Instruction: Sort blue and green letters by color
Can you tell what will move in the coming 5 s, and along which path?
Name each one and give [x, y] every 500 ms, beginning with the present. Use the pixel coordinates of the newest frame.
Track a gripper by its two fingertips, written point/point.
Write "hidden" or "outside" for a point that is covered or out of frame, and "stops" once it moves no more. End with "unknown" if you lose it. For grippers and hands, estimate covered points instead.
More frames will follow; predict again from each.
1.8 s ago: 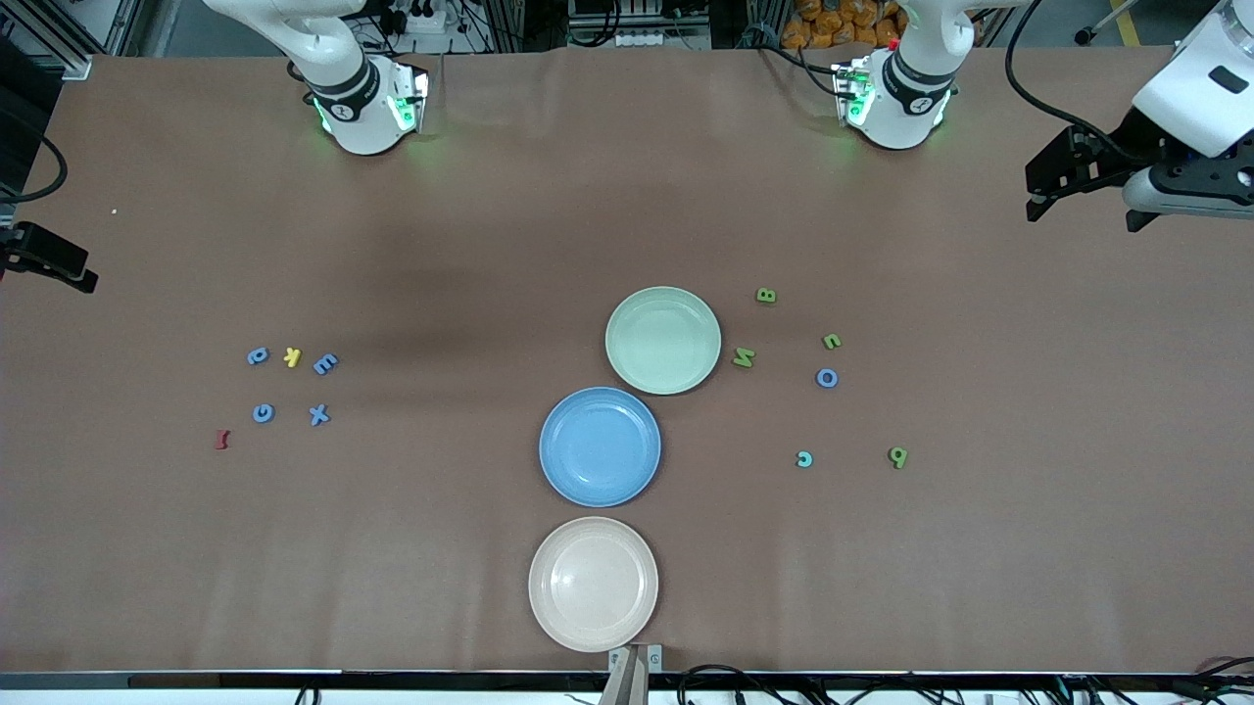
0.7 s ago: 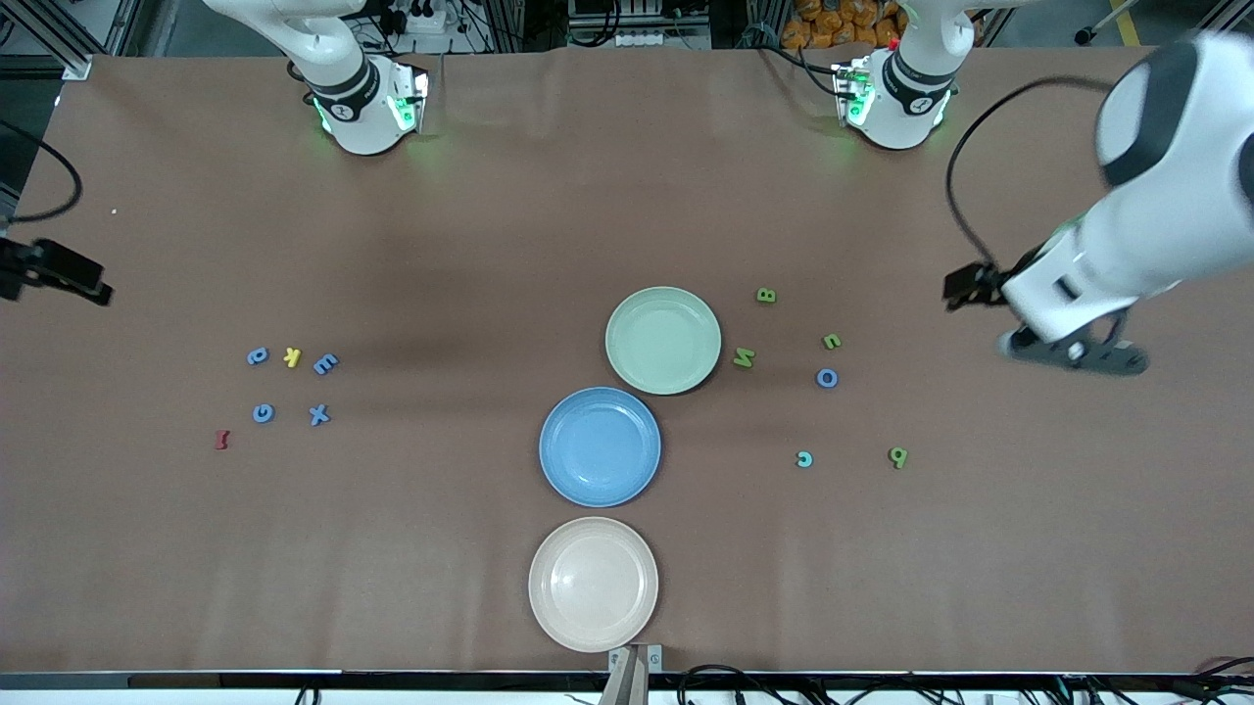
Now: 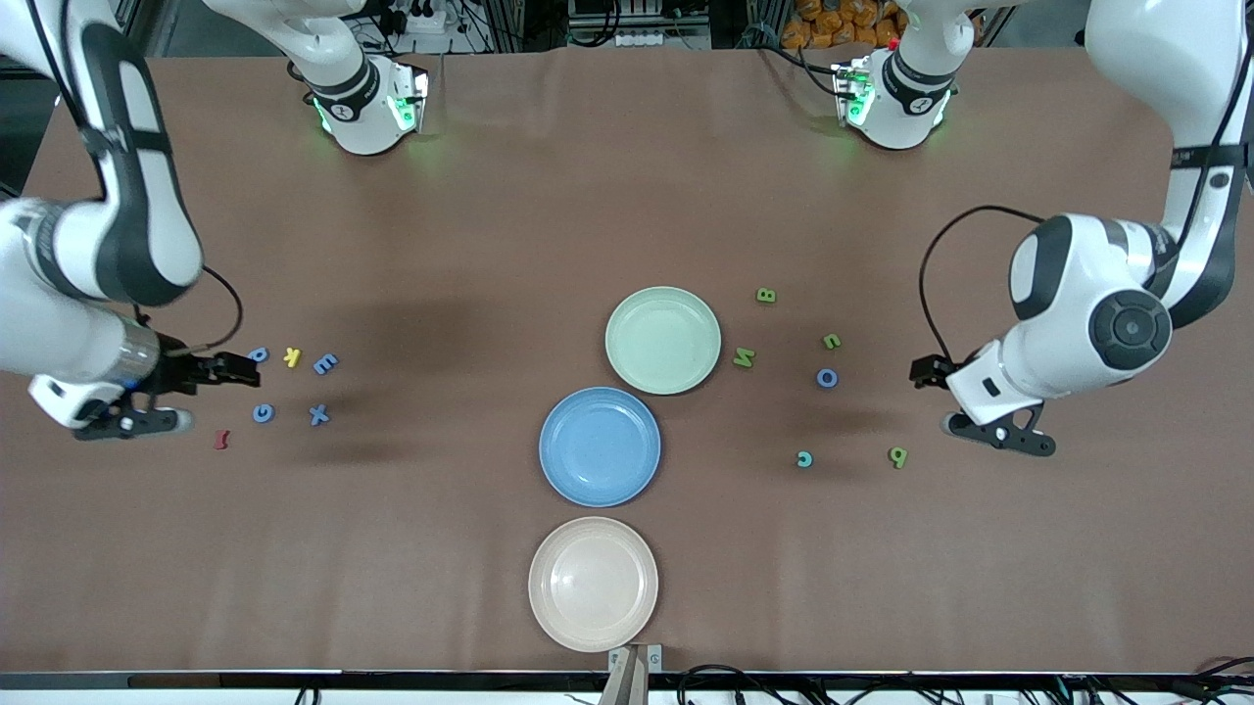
blue letter X: [317, 415] [317, 415] [317, 415] [320, 419] [326, 426] [332, 433] [391, 439] [475, 443] [550, 438] [584, 434] [587, 436]
robot's left gripper: [919, 383]/[978, 397] [911, 424]/[965, 442] [885, 433]/[935, 454] [884, 434]/[934, 456] [884, 437]/[932, 461] [883, 441]/[930, 465] [881, 451]/[914, 464] [886, 458]/[901, 463] [870, 463]/[885, 467] [793, 435]/[808, 437] [715, 361]/[731, 362]
robot's right gripper: [195, 387]/[253, 380] [257, 416]/[309, 405] [295, 419]/[344, 407] [300, 412]/[345, 400] [313, 413]/[327, 408] [315, 425]/[330, 422] [392, 431]/[406, 432] [477, 434]/[492, 436] [555, 435]/[571, 436] [557, 426]/[596, 429] [461, 449]/[513, 458]

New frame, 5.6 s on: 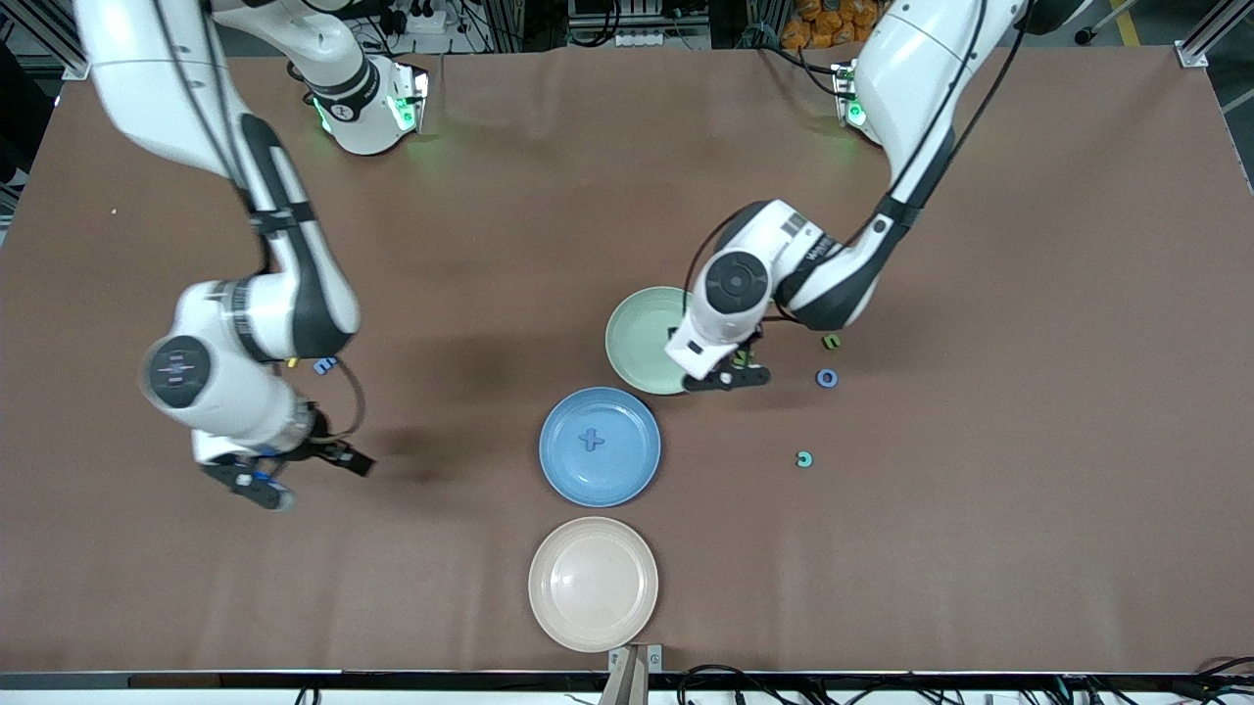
blue letter E: [325, 364] [325, 364] [325, 364] [325, 364] [325, 364] [330, 367] [372, 393] [415, 419] [477, 429] [563, 421] [609, 456]
pale green plate: [662, 339] [655, 338] [646, 337] [631, 337] stops
robot's left gripper: [692, 348]/[725, 344] [747, 370]/[799, 369] [707, 342]/[756, 340] [711, 351]/[760, 347] [726, 374]/[777, 372] [721, 353]/[770, 359] [736, 359]/[785, 368] [729, 353]/[778, 363] [737, 356]/[757, 359] [734, 364]/[752, 366] [676, 352]/[695, 351]
robot's right gripper: [319, 443]/[365, 468] [235, 398]/[269, 435] [286, 378]/[308, 418] [305, 357]/[327, 395] [319, 348]/[339, 382] [327, 362]/[333, 372] [335, 378]/[347, 385] [389, 404]/[404, 407] [463, 448]/[479, 449] [558, 448]/[573, 445] [568, 441]/[603, 434]

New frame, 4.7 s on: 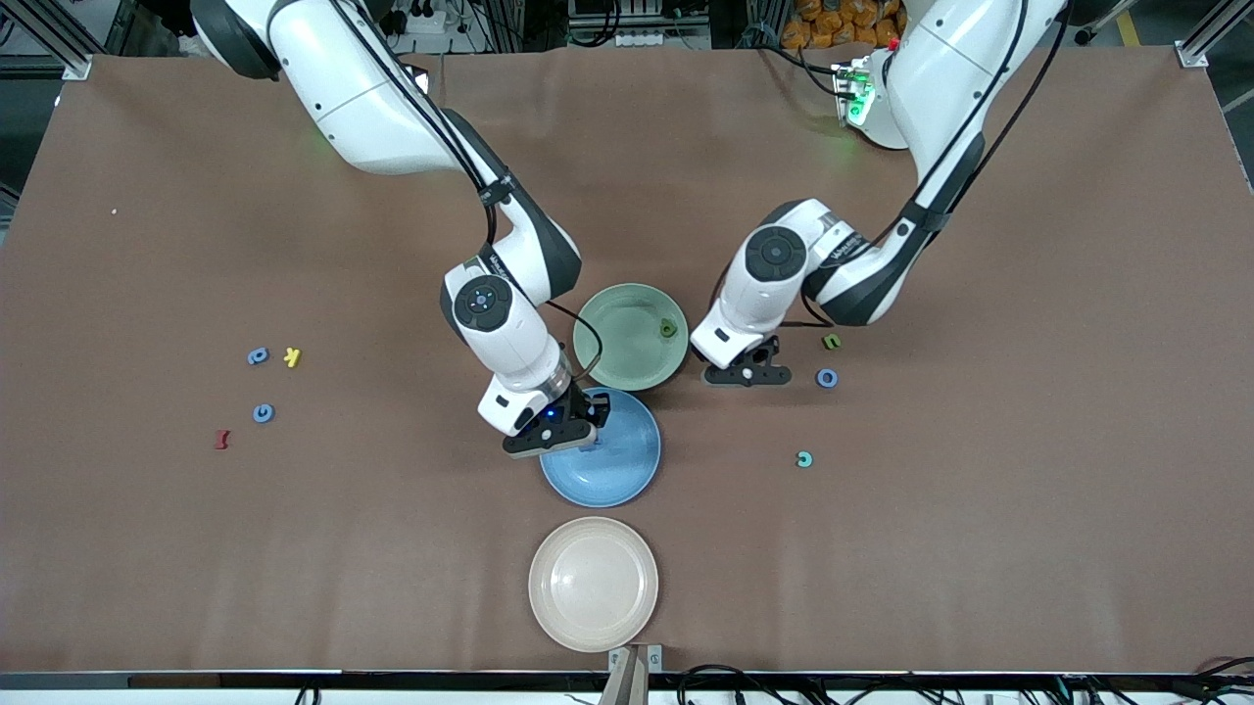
blue letter E: [598, 417] [609, 456] stops
round blue letter G: [263, 413] [263, 413] [263, 413] hidden [263, 413] [263, 413] [263, 413] [278, 422] [308, 436] [394, 447] [474, 449]
robot's left gripper: [714, 365]/[733, 365] [641, 332]/[660, 329] [655, 328]/[703, 316] [701, 328]/[752, 321] [715, 299]/[765, 298] [727, 300]/[776, 303] [733, 300]/[782, 303] [735, 295]/[783, 298] [740, 296]/[785, 300] [749, 300]/[769, 302] [736, 309]/[754, 309]
robot's right gripper: [578, 440]/[594, 437] [547, 445]/[596, 435] [421, 472]/[476, 470] [291, 477]/[347, 472] [234, 440]/[285, 440] [230, 414]/[278, 418] [247, 408]/[283, 412] [263, 413]/[280, 415] [302, 432]/[319, 436] [390, 441]/[407, 447] [472, 446]/[489, 451]

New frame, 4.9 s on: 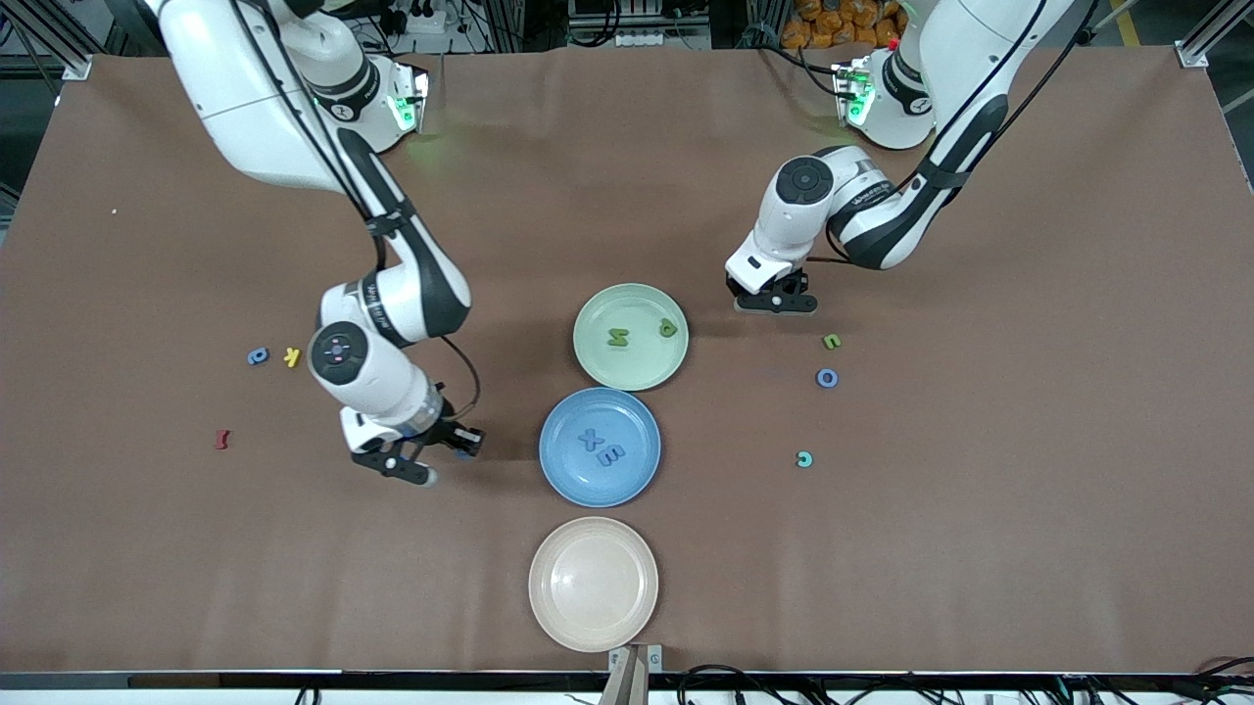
round blue letter G: [464, 450] [509, 446] [553, 441] [590, 437] stops
robot's left gripper: [746, 304]/[764, 305] [678, 313]/[696, 310] [643, 313]/[674, 306] [680, 331]/[729, 321] [733, 343]/[781, 331] [775, 344]/[825, 334] [799, 344]/[847, 334] [802, 347]/[850, 337] [803, 346]/[851, 338] [821, 351]/[840, 348] [819, 353]/[833, 351]
robot's right gripper: [458, 445]/[475, 450] [513, 443]/[531, 447] [572, 434]/[590, 437] [542, 433]/[590, 438] [456, 461]/[505, 472] [327, 455]/[373, 473] [232, 408]/[272, 437] [214, 368]/[247, 401] [236, 346]/[264, 378] [241, 341]/[265, 370] [254, 352]/[262, 362]

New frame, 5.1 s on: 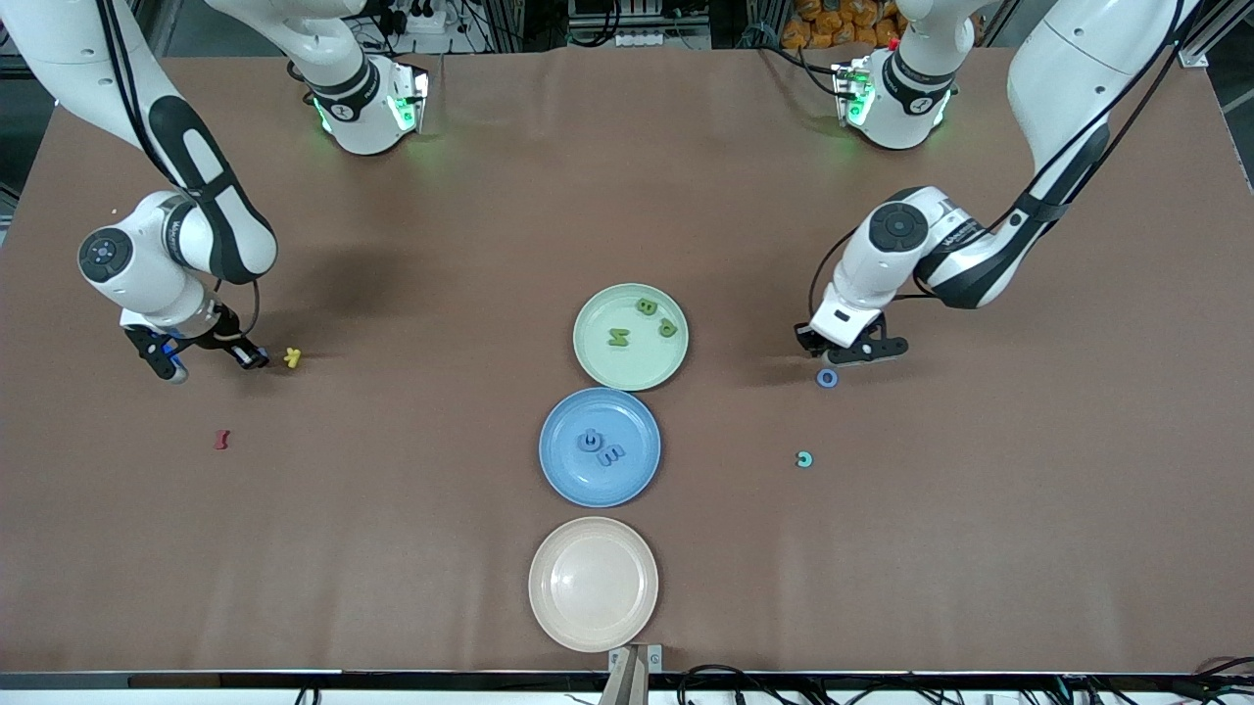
blue lowercase letter g: [257, 356] [257, 385] [324, 405] [434, 419] [523, 413] [596, 407] stops
green letter u: hidden [739, 343] [661, 322] [662, 348] stops
robot's left gripper: [812, 354]/[825, 351] [723, 348]/[737, 345] [648, 322]/[661, 318] [665, 348]/[705, 329] [807, 431]/[855, 405] [856, 440]/[907, 417] [887, 404]/[943, 390] [948, 328]/[1012, 321] [1028, 272]/[1100, 261] [1045, 220]/[1127, 220] [1063, 207]/[1148, 211]
robot's right gripper: [253, 353]/[262, 362] [252, 378]/[264, 387] [319, 400]/[334, 403] [420, 422]/[437, 421] [513, 444]/[530, 440] [580, 421]/[597, 416] [528, 443]/[580, 428] [406, 474]/[460, 463] [269, 457]/[327, 453] [167, 412]/[235, 413] [75, 315]/[154, 320]

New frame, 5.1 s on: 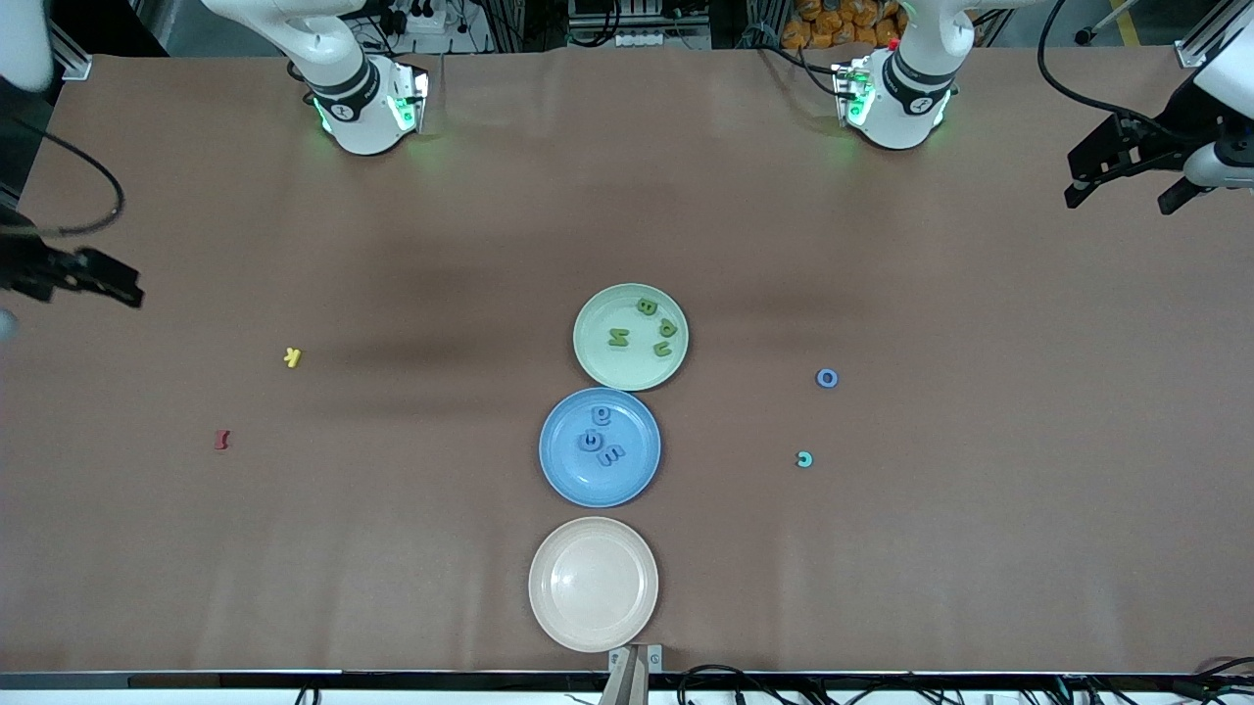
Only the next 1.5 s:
robot's right gripper: [59, 298]/[140, 303] [6, 241]/[92, 249] [23, 275]/[104, 284] [27, 276]/[108, 285]

